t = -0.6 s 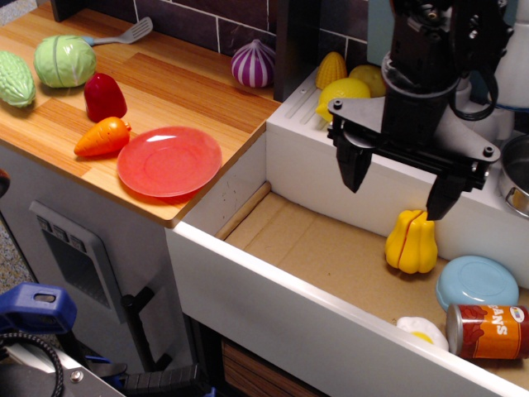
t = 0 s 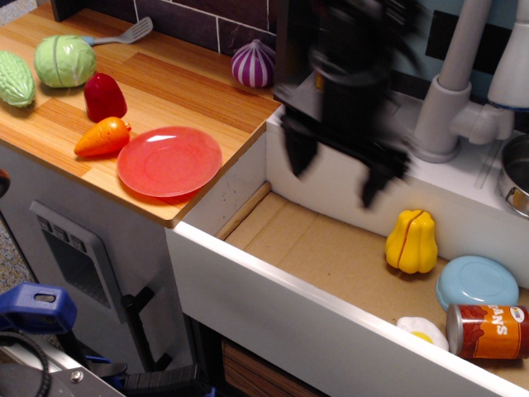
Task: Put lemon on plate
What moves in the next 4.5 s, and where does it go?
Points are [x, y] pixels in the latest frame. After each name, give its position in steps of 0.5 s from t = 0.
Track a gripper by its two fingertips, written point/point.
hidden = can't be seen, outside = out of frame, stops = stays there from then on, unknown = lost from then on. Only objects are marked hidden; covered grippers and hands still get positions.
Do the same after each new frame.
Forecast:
yellow lemon: hidden hidden hidden [343, 101] [343, 101] [355, 106] [360, 107] [336, 114] [258, 99] [196, 88]
black robot gripper: [298, 176]/[366, 207] [311, 142]/[363, 174] [325, 107]/[360, 141] [336, 80]/[358, 115] [338, 84]/[356, 118] [353, 92]/[368, 127] [359, 95]/[374, 130] [336, 103]/[351, 134] [261, 91]/[273, 122] [201, 81]/[211, 112]

